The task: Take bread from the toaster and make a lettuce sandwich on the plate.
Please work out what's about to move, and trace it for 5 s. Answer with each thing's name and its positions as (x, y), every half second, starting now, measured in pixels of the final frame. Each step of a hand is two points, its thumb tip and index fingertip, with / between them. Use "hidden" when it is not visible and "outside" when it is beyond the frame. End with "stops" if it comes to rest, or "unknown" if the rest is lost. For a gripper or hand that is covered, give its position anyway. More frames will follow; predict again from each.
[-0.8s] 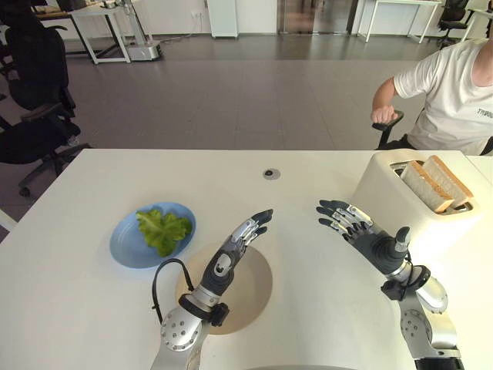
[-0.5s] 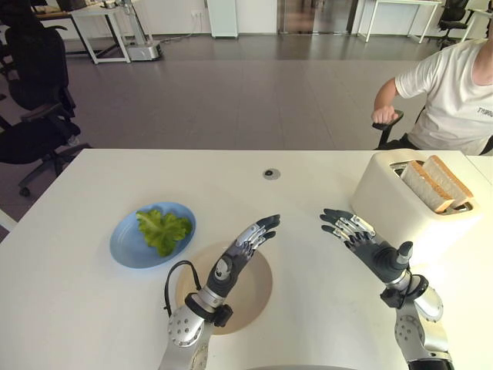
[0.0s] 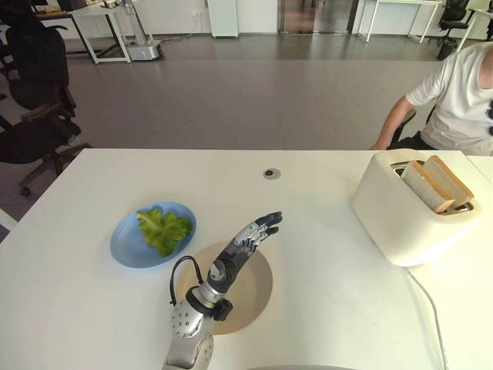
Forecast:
white bread slice: (444, 187) (443, 187) (439, 187) (445, 187) (456, 159) (337, 211) (239, 264) (232, 295) stops
green lettuce leaf: (163, 230) (163, 230) (163, 230) (163, 230) (163, 230) (163, 230) (163, 230) (163, 229) (159, 223) (151, 223) (214, 258)
beige round plate: (224, 288) (224, 288) (224, 288) (224, 288) (224, 288) (224, 288) (227, 290) (233, 297) stops
left robot hand: (216, 270)/(281, 213) (220, 268)/(284, 213) (220, 269)/(284, 214) (222, 267)/(285, 213) (200, 261)/(262, 197) (178, 243)/(204, 196) (165, 231)/(158, 198) (176, 239)/(160, 212) (165, 242)/(163, 224) (151, 229)/(151, 213) (212, 267)/(214, 251)
right robot hand: outside (456, 196)/(465, 186) (452, 195)/(460, 186) (450, 204)/(460, 183) (479, 161)/(490, 150) (348, 203)/(354, 188) (240, 242)/(238, 222) (243, 247)/(230, 222) (257, 236)/(242, 209) (269, 227)/(253, 199) (281, 225)/(265, 197)
seated person's hand: (383, 152)/(374, 155) (384, 150)/(372, 153) (391, 149)/(381, 153) (411, 139)/(405, 145) outside outside (465, 133)/(456, 138) stops

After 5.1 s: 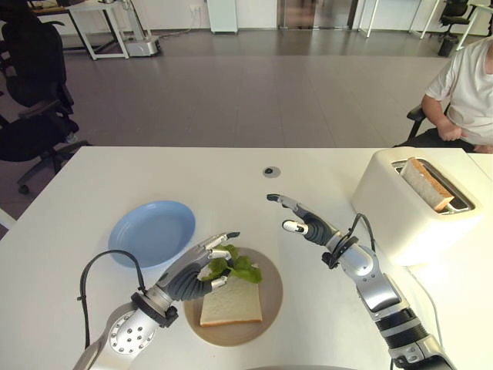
white bread slice: (232, 295) (232, 295) (232, 295) (232, 295) (232, 295) (232, 295) (232, 295) (232, 295) (228, 298) (226, 300) (239, 267)
white bread slice: (426, 189) (426, 189) (426, 189) (424, 190) (422, 189) (441, 154) (316, 191) (245, 270) (230, 286) (228, 285) (239, 253)
green lettuce leaf: (230, 267) (236, 285) (233, 290) (233, 290) (233, 290) (233, 290) (233, 291) (233, 294) (230, 297) (227, 296) (240, 264)
beige round plate: (233, 297) (233, 297) (233, 297) (233, 297) (233, 297) (233, 297) (233, 297) (233, 297) (230, 300) (229, 301) (241, 267)
left robot hand: (227, 277)/(230, 261) (234, 308)/(239, 281) (231, 324)/(239, 265) (212, 306)/(263, 224) (200, 298)/(254, 219) (177, 294)/(228, 211) (177, 321)/(215, 230) (224, 359)/(251, 275) (228, 361)/(248, 293) (181, 335)/(192, 300) (190, 298)/(196, 282)
right robot hand: (283, 225)/(267, 197) (286, 225)/(271, 197) (293, 223)/(278, 194) (408, 200)/(430, 153) (424, 200)/(438, 179) (472, 157)/(481, 143) (346, 179)/(340, 157) (264, 252)/(261, 231) (271, 234)/(256, 203) (292, 295)/(277, 272) (294, 308)/(287, 295)
seated person's hand: (465, 135)/(456, 139) (465, 135)/(455, 140) (465, 135)/(455, 140) (468, 137)/(458, 141) (470, 137)/(461, 141) outside (462, 144)/(455, 144) (471, 145)/(464, 145) (465, 150)/(458, 153) stops

